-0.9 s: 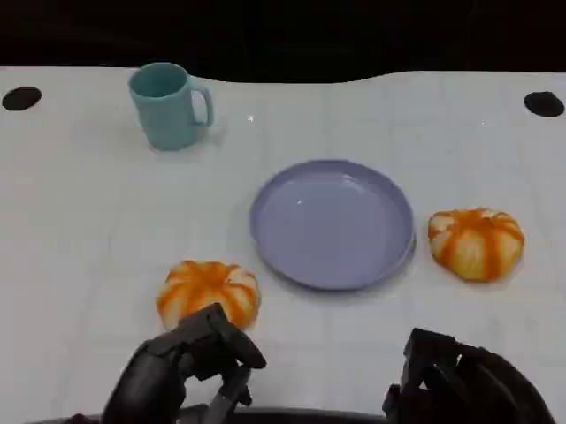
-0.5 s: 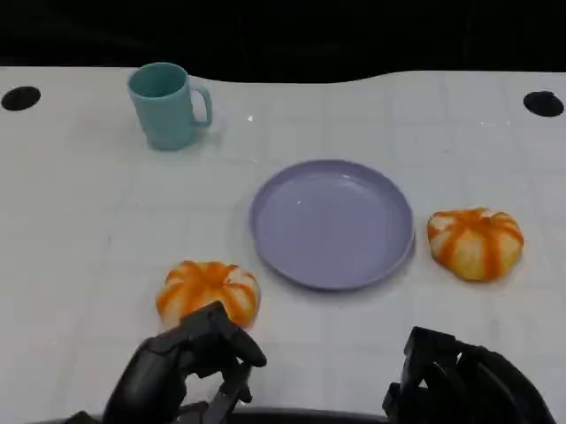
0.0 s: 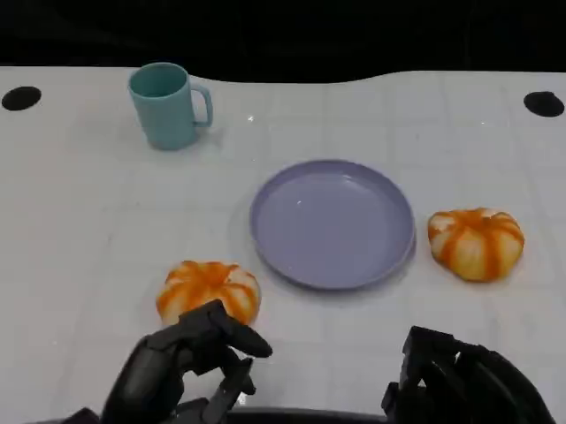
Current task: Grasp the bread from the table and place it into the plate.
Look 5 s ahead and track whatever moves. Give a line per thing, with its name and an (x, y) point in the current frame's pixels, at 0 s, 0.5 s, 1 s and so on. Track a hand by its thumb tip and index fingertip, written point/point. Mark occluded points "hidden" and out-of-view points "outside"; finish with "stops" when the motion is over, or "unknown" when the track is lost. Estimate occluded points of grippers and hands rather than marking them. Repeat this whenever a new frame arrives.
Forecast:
orange striped bread roll: (209, 302) (209, 302) (209, 302) (209, 302) (209, 301) (213, 296) (217, 284) (214, 251) (245, 220) (286, 201) (306, 198)
left black robot hand: (250, 360)/(272, 353) (238, 356)/(251, 280) (221, 349)/(243, 237) (216, 346)/(239, 248) (207, 342)/(229, 272) (210, 333)/(227, 273) (220, 326)/(229, 268) (219, 297)/(222, 236) (247, 266)/(251, 203) (282, 247)/(291, 186) (295, 244)/(309, 171)

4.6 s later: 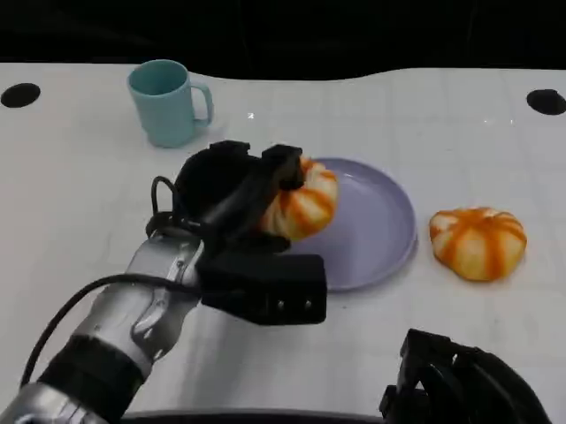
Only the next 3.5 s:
orange striped bread roll: (294, 198) (308, 198) (323, 199) (335, 200) (336, 204) stops
left black robot hand: (289, 244)/(299, 183) (296, 243)/(311, 167) (303, 243)/(323, 152) (308, 245)/(329, 144) (303, 256)/(313, 168) (294, 279)/(296, 210) (284, 311)/(279, 265) (273, 342)/(261, 320)

